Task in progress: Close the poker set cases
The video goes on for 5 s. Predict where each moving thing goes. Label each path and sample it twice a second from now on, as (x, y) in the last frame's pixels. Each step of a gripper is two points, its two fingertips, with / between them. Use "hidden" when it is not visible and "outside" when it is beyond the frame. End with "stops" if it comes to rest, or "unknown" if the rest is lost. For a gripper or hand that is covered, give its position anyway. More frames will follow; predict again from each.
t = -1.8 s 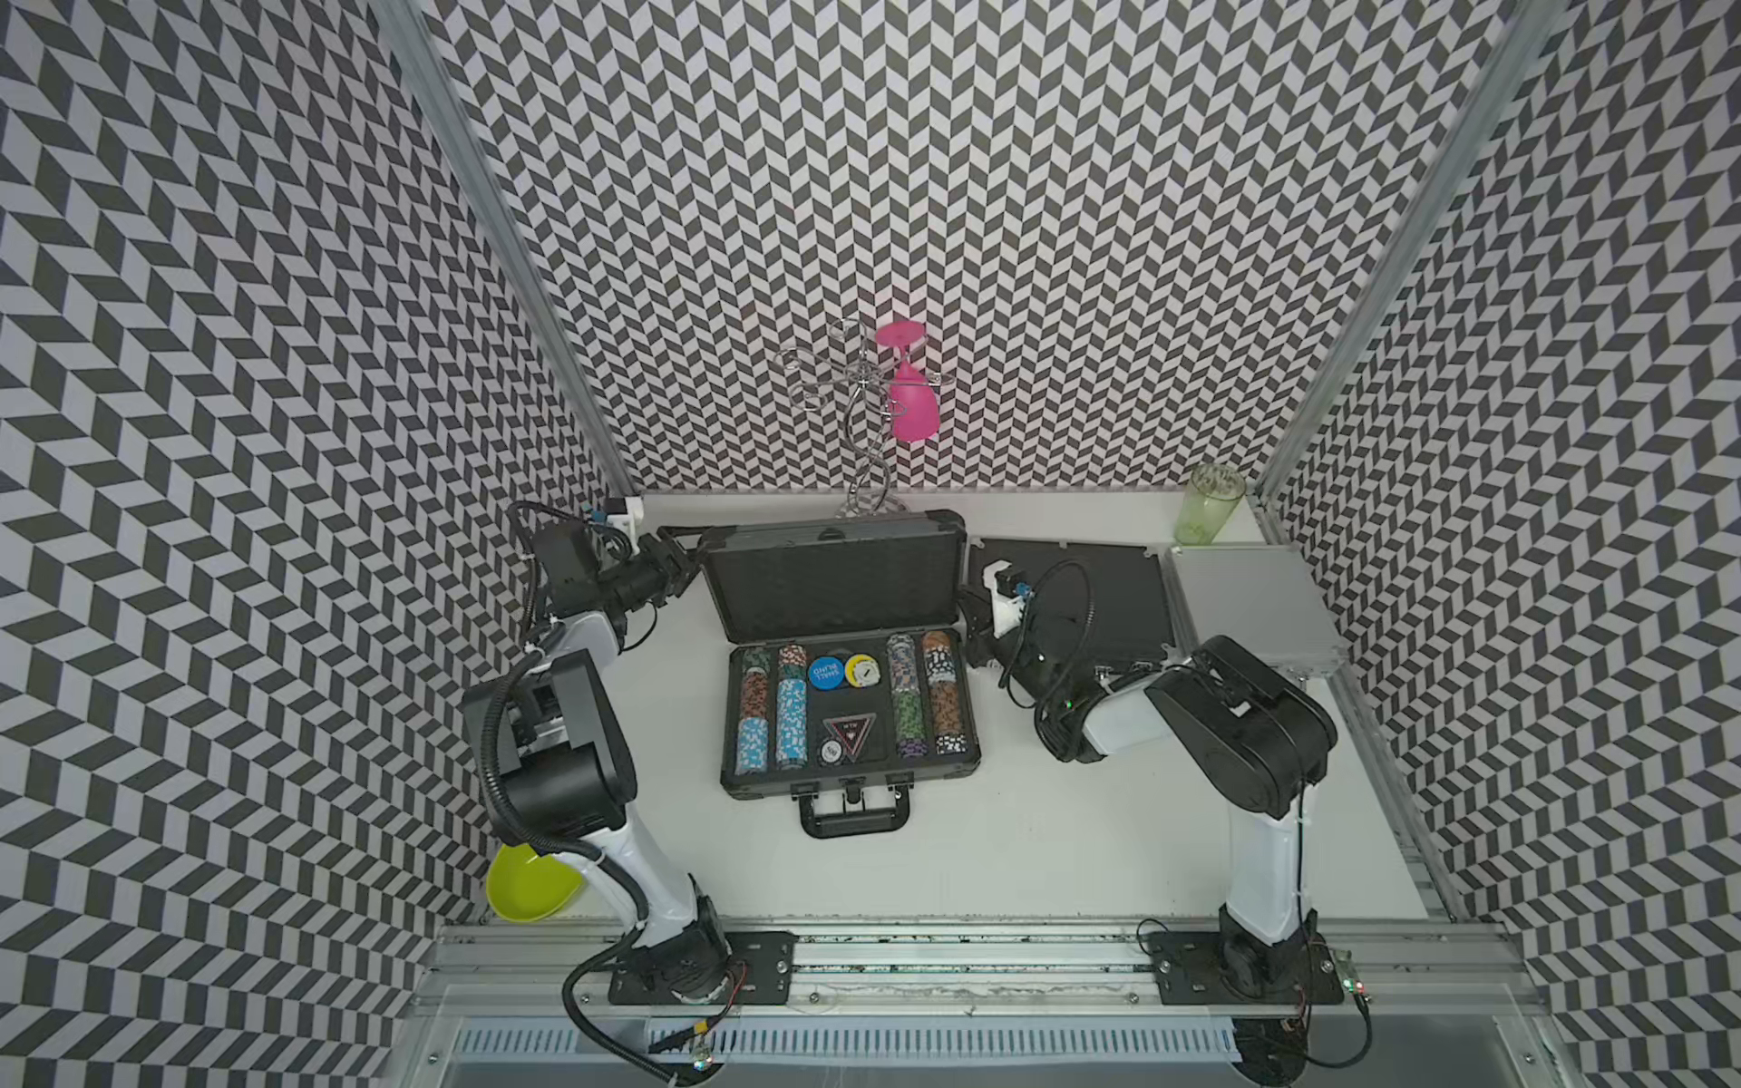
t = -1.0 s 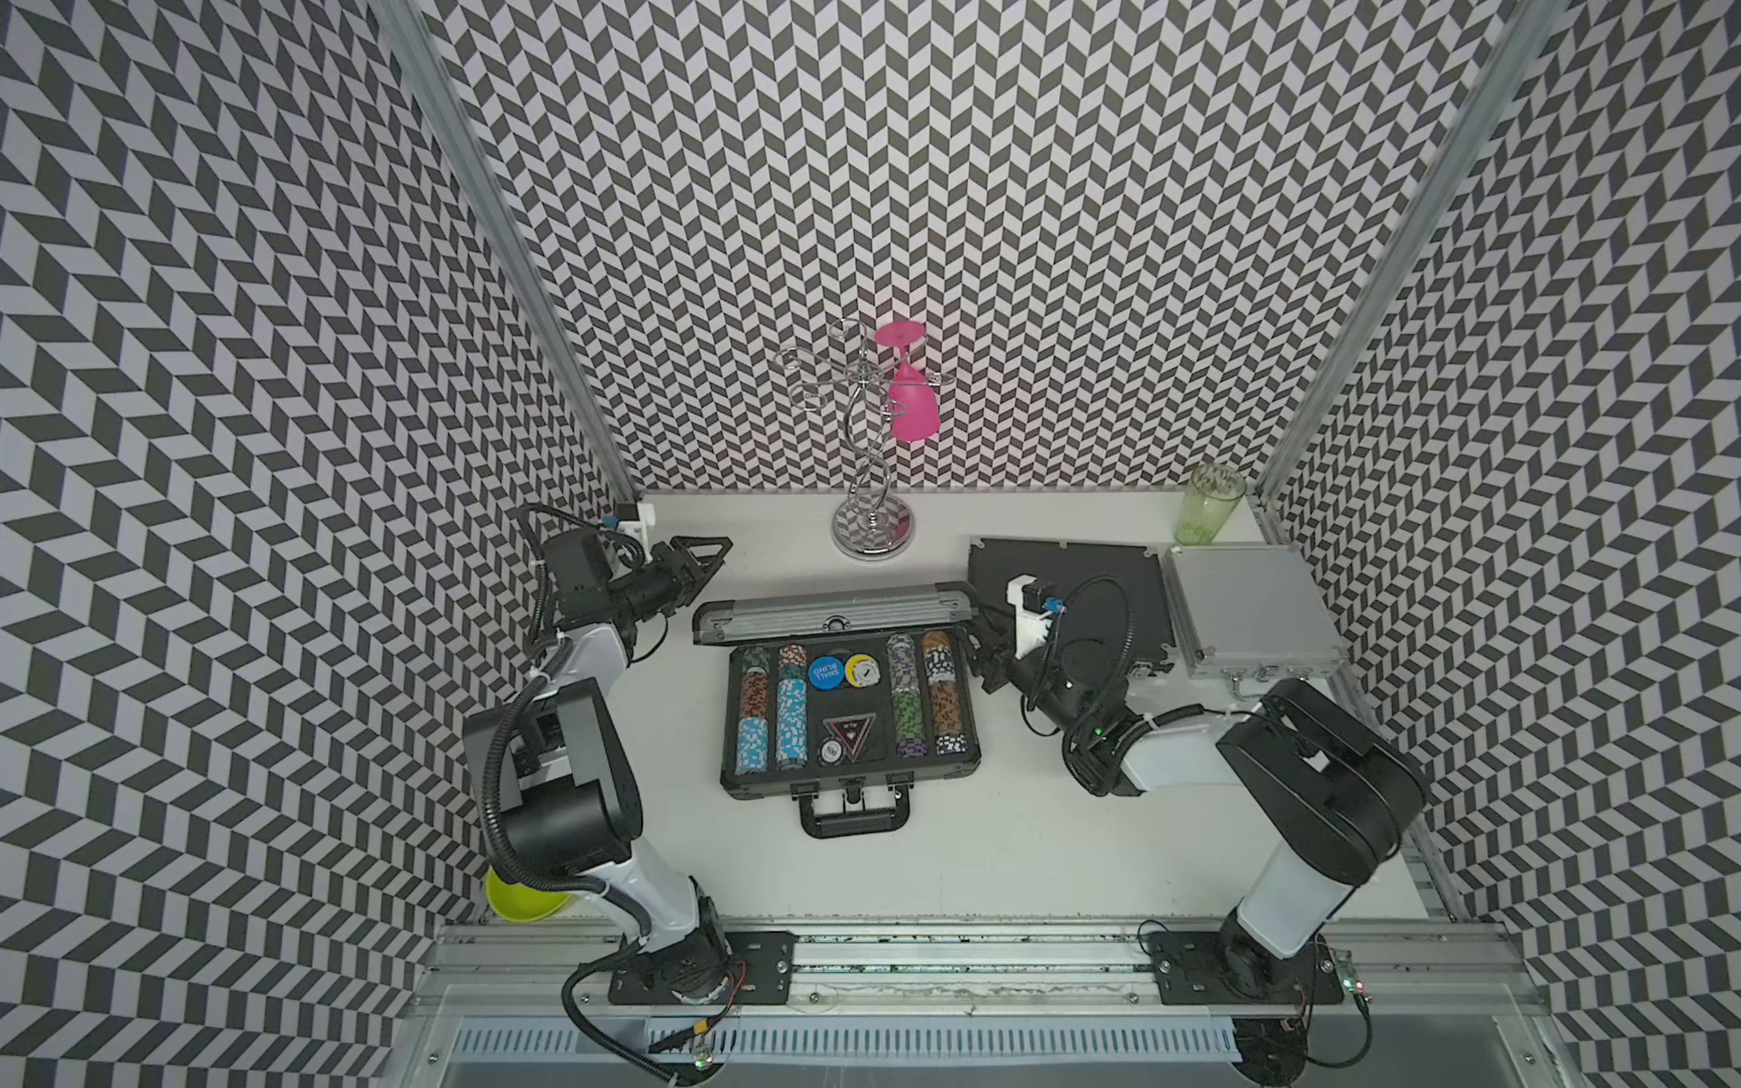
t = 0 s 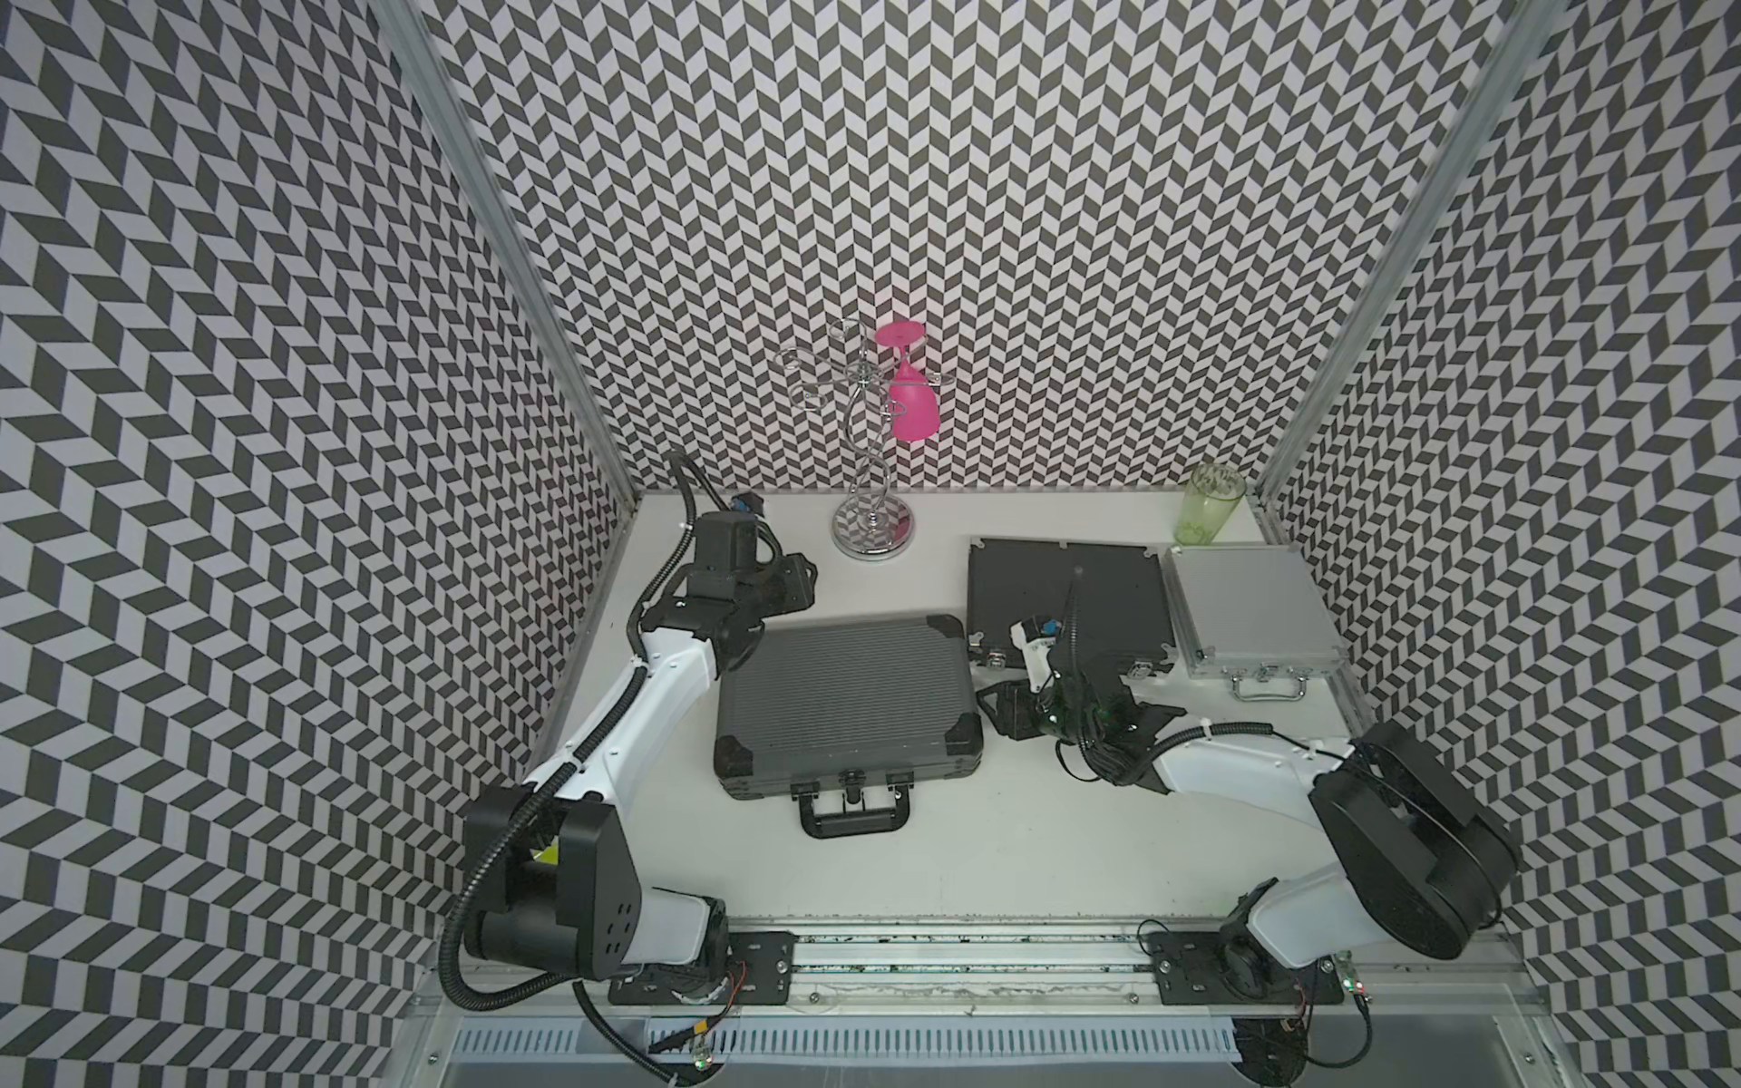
dark grey poker set case: (849, 710) (849, 710) (849, 710) (849, 710) (827, 688) (827, 688) (827, 688) (828, 684) (832, 666) stops
robot's left gripper: (783, 575)/(811, 569) (765, 624)/(801, 616) (774, 633)/(809, 627) (775, 634)/(810, 628) (766, 607)/(800, 599) (771, 599)/(807, 592) (814, 624)/(848, 622) (815, 631)/(848, 629) (817, 623)/(846, 621) (817, 649)/(839, 648) (826, 658)/(850, 658)
robot's right gripper: (976, 698)/(1003, 694) (979, 689)/(1019, 688) (954, 694)/(993, 694) (941, 674)/(965, 680) (917, 646)/(945, 653) (940, 729)/(980, 721) (937, 773)/(973, 768) (923, 742)/(954, 742) (932, 714)/(964, 714) (913, 761)/(946, 751) (839, 741)/(876, 728)

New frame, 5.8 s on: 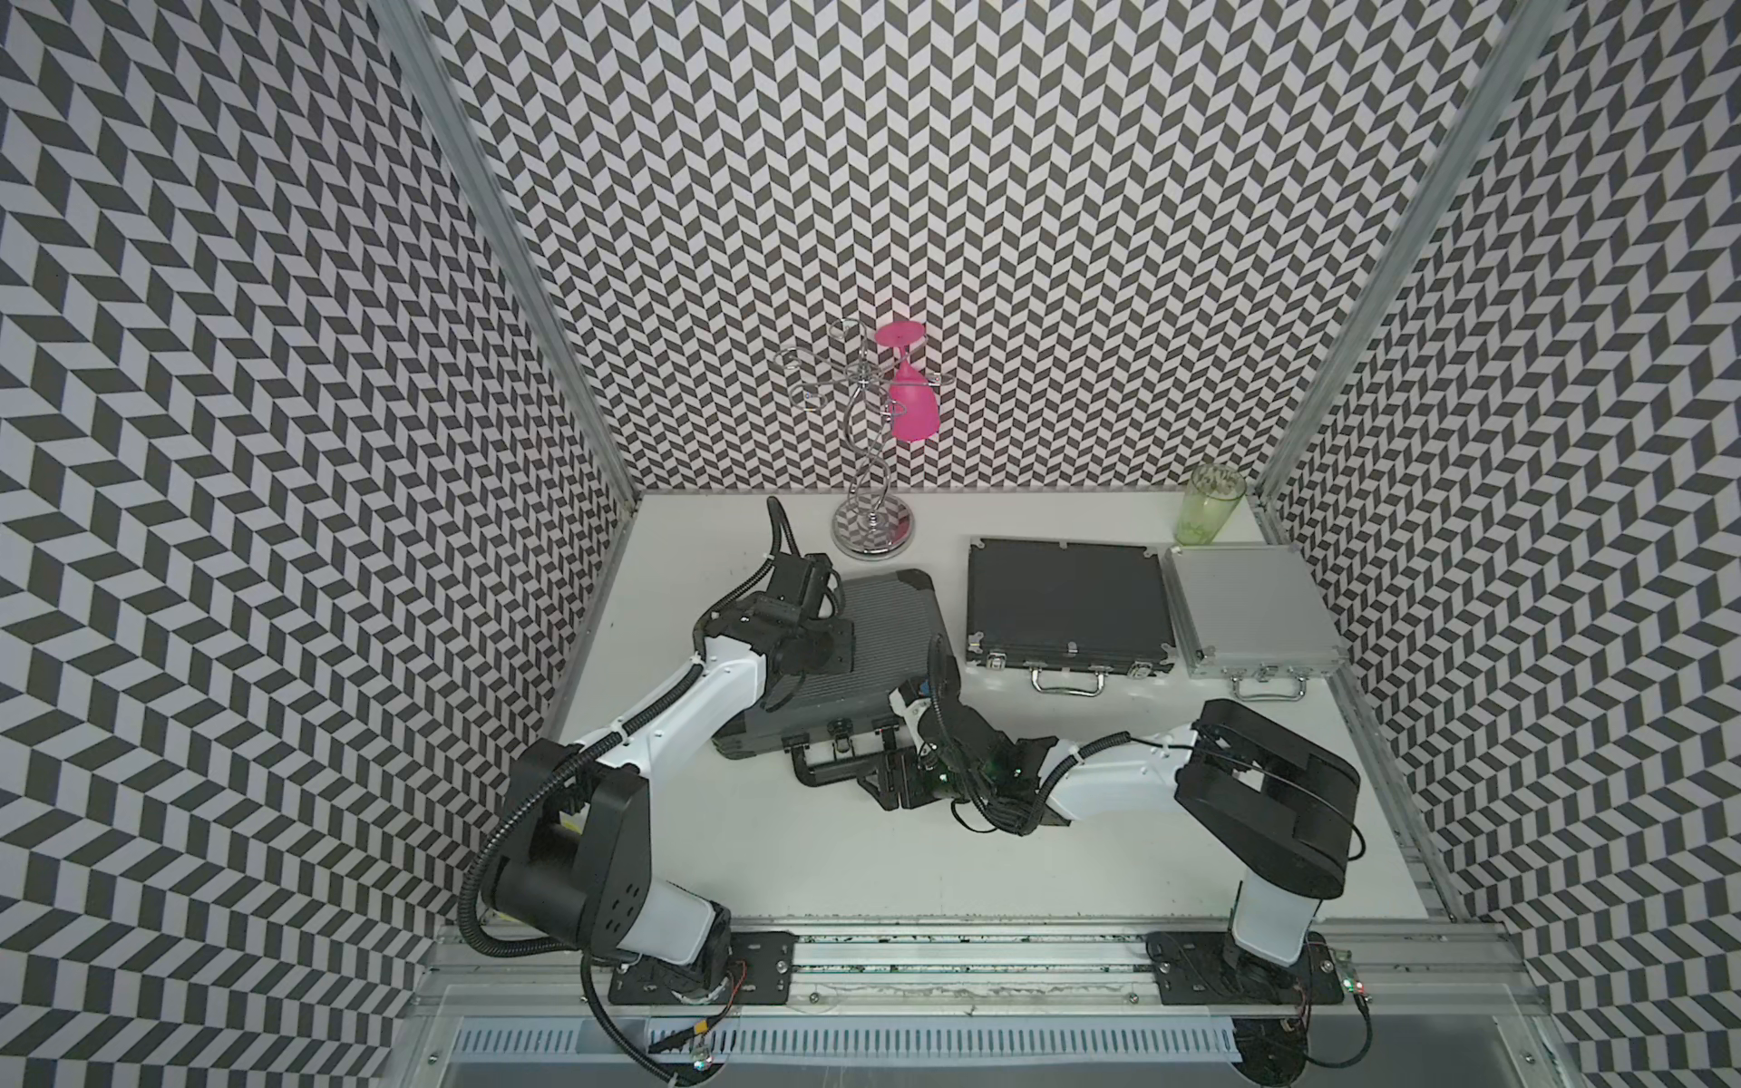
robot's right gripper: (858, 778)/(898, 768) (858, 776)/(893, 770) (858, 772)/(892, 768) (858, 764)/(892, 761) (854, 734)/(887, 731) (830, 725)/(858, 719) (834, 758)/(862, 750) (847, 784)/(882, 775) (831, 766)/(870, 757) (819, 762)/(858, 752) (809, 771)/(844, 761)

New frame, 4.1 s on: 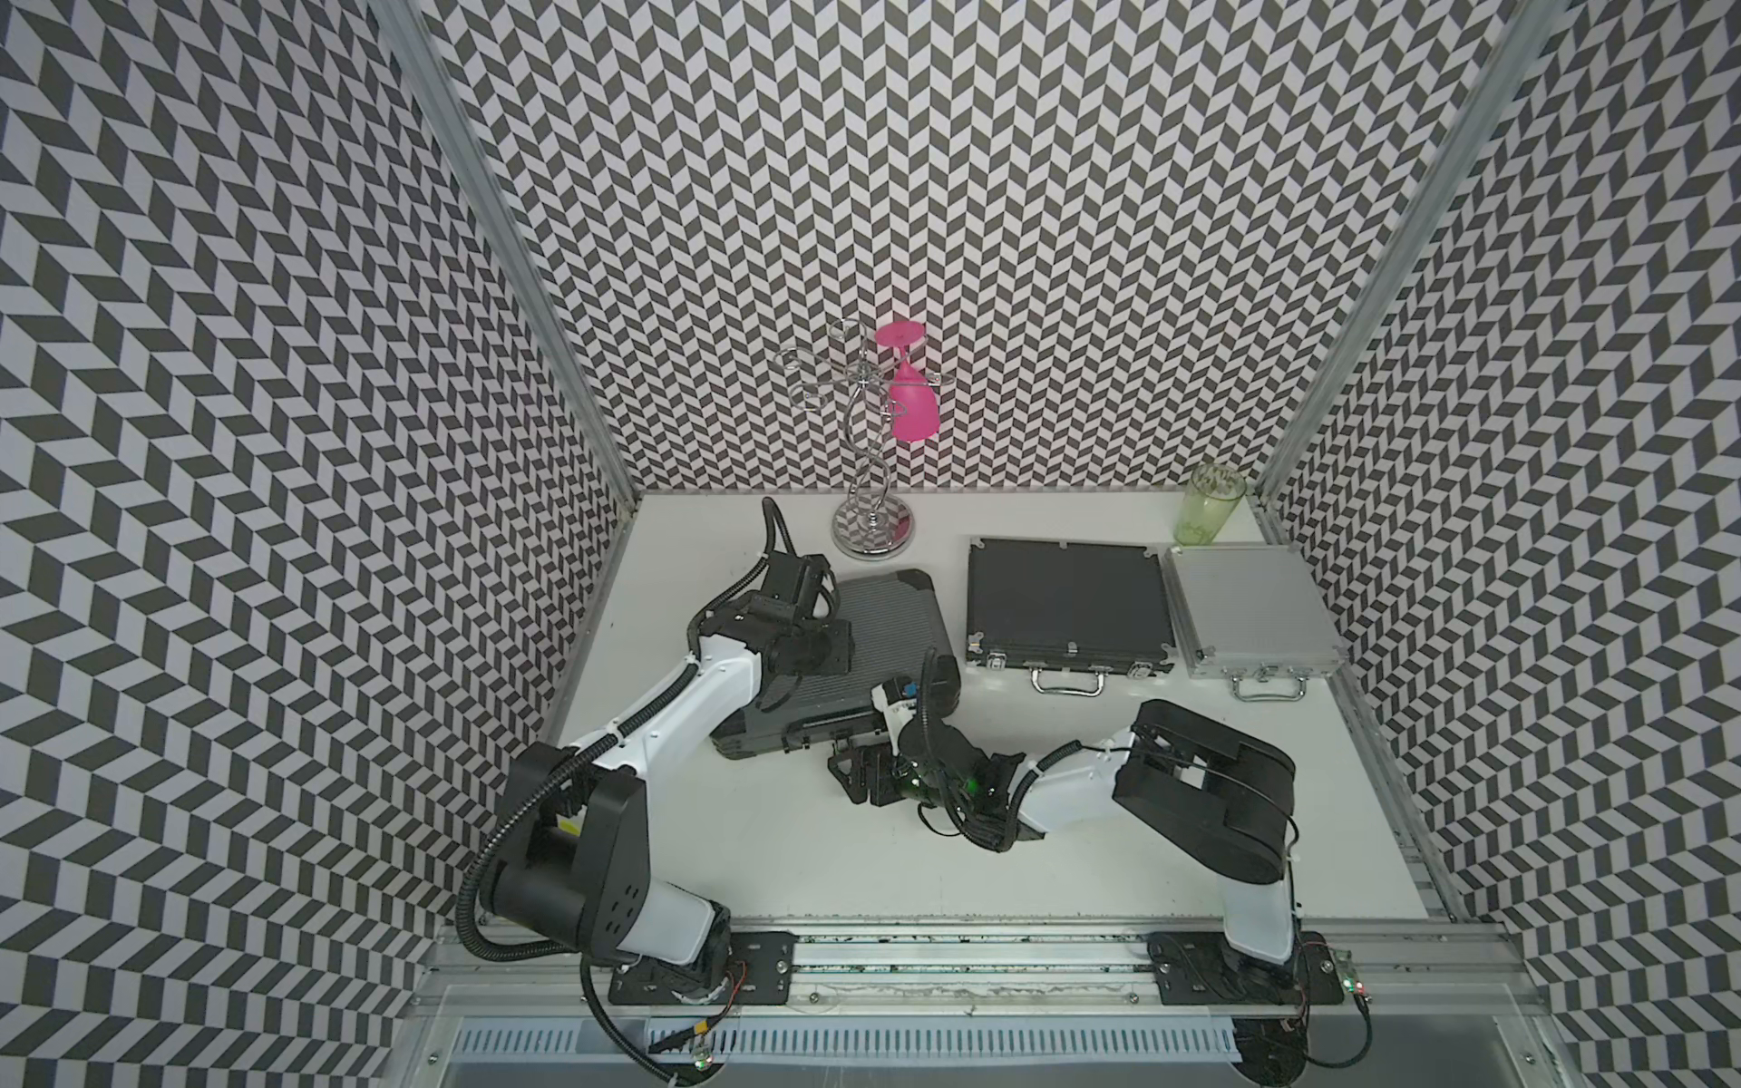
robot's left gripper: (830, 654)/(854, 653) (828, 654)/(852, 654) (824, 653)/(847, 653) (824, 653)/(847, 653) (824, 653)/(847, 653) (821, 657)/(844, 656) (803, 659)/(816, 658) stops
robot's right gripper: (829, 763)/(869, 754) (815, 764)/(853, 754) (808, 772)/(841, 762) (809, 761)/(843, 752) (809, 755)/(843, 748) (812, 753)/(845, 746) (810, 735)/(839, 731) (801, 707)/(829, 703) (810, 711)/(838, 707) (827, 738)/(856, 731) (836, 782)/(873, 769)

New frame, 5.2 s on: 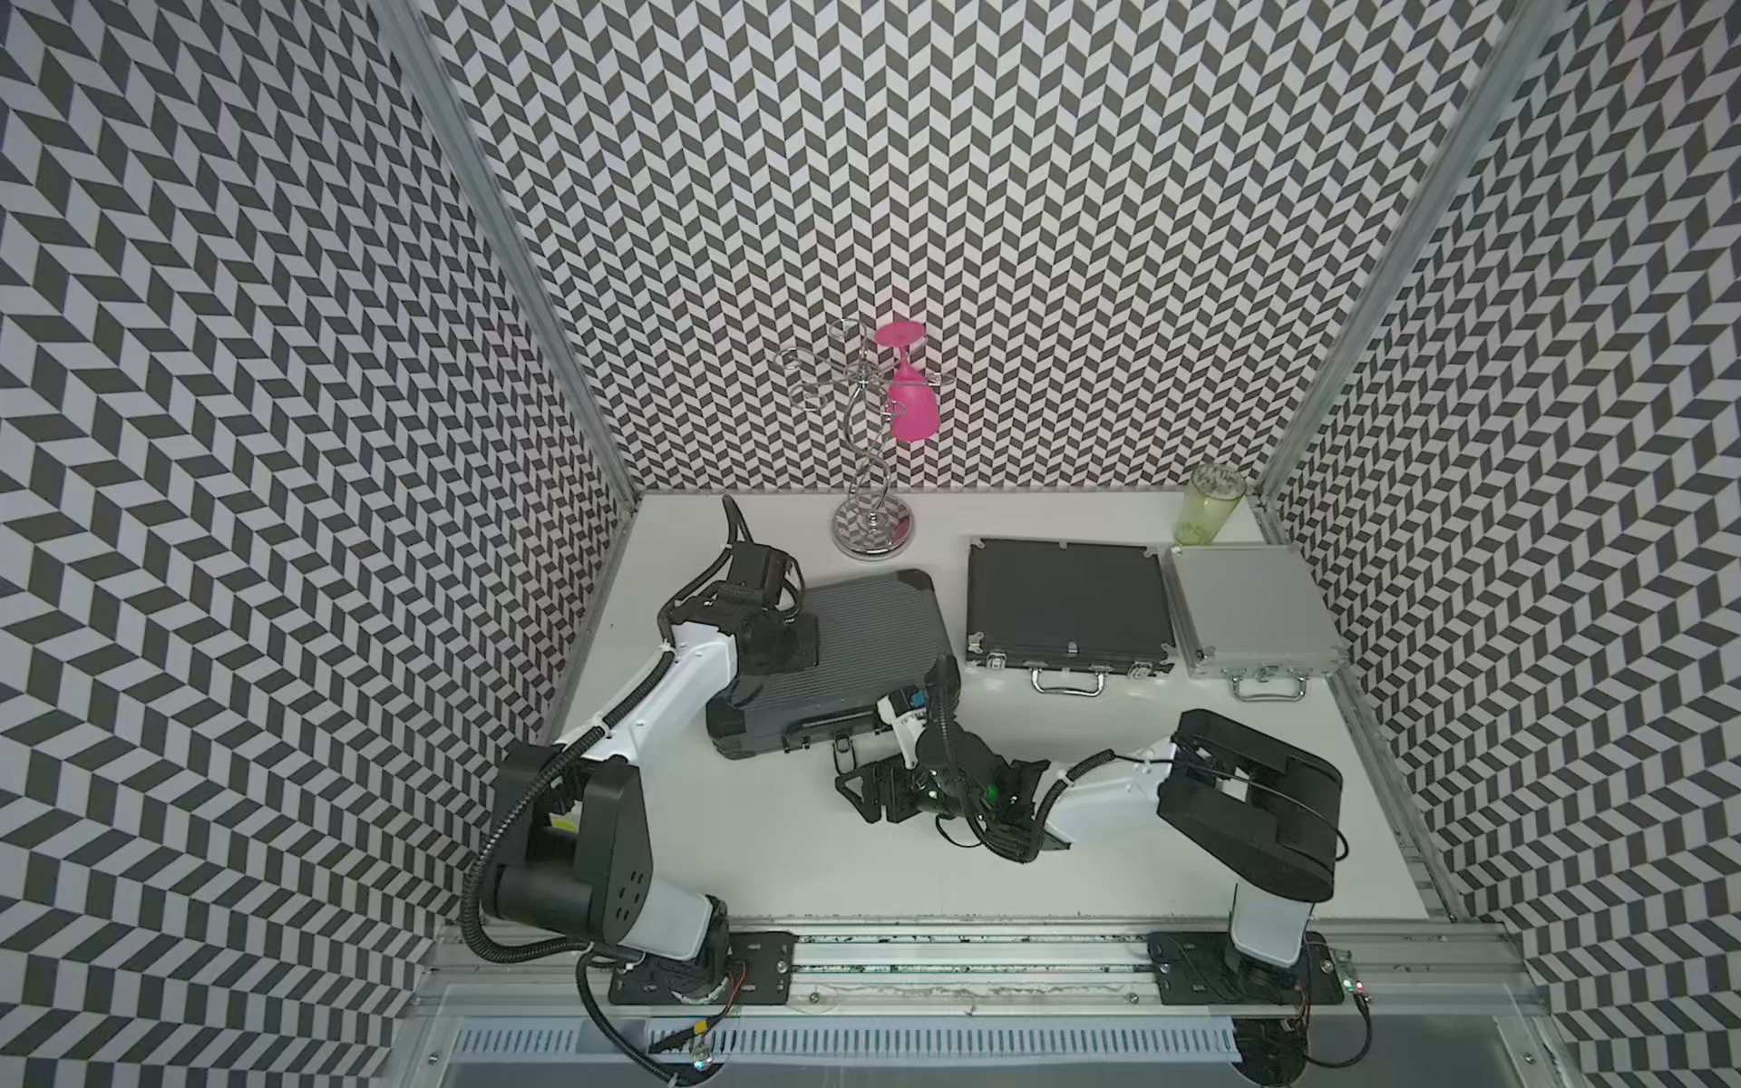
robot's right gripper: (837, 782)/(877, 768) (821, 775)/(862, 759) (813, 777)/(849, 762) (810, 770)/(842, 758) (808, 760)/(841, 751) (800, 747)/(830, 740) (806, 737)/(838, 732) (815, 733)/(849, 729) (817, 725)/(849, 727) (839, 730)/(868, 733) (858, 760)/(884, 761)

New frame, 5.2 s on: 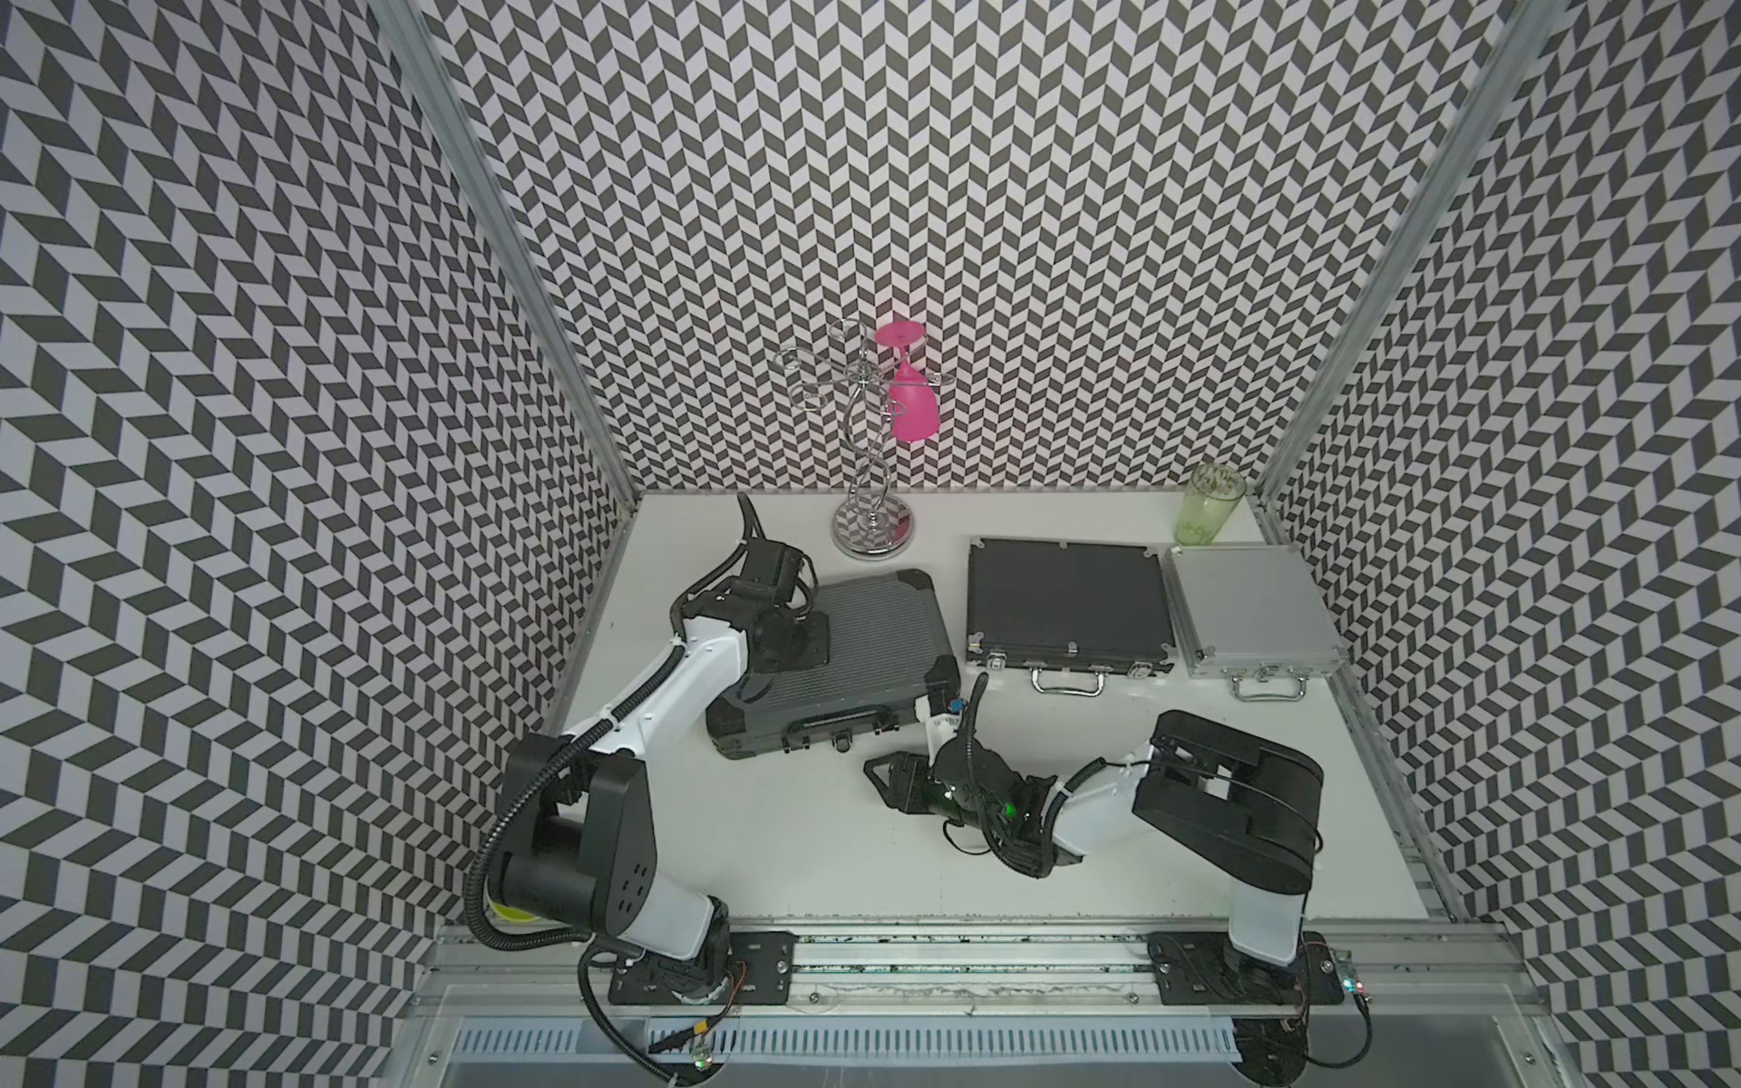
robot's left gripper: (814, 649)/(816, 649) (817, 637)/(818, 637) (782, 620)/(812, 618) (708, 551)/(771, 540) (621, 530)/(668, 501) (730, 576)/(783, 559) (766, 584)/(820, 580) stops
robot's right gripper: (866, 766)/(889, 768) (862, 767)/(880, 773) (850, 754)/(880, 758) (835, 778)/(868, 771) (829, 779)/(864, 766) (819, 767)/(855, 757) (813, 755)/(849, 754) (807, 745)/(846, 754) stops

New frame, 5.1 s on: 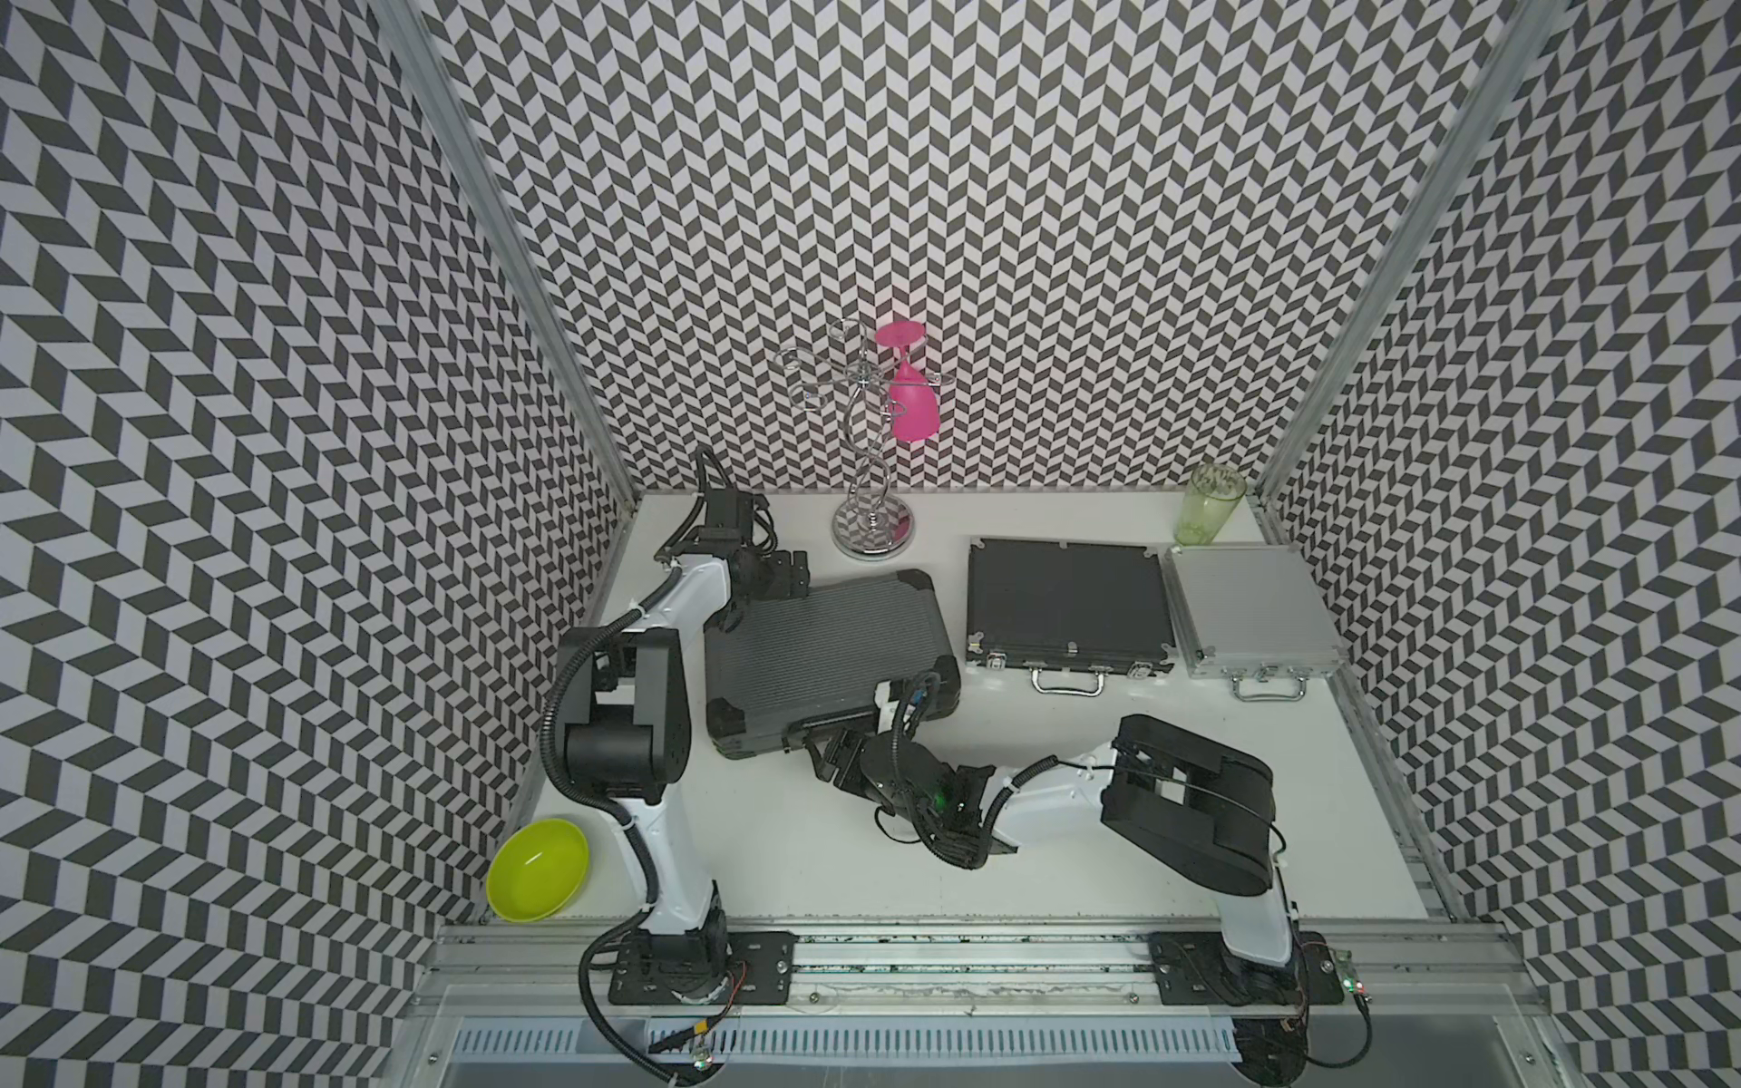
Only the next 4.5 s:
robot's right gripper: (810, 734)/(847, 751) (796, 727)/(833, 744) (799, 727)/(835, 745) (807, 731)/(842, 751) (816, 732)/(851, 752) (839, 737)/(868, 752) stops

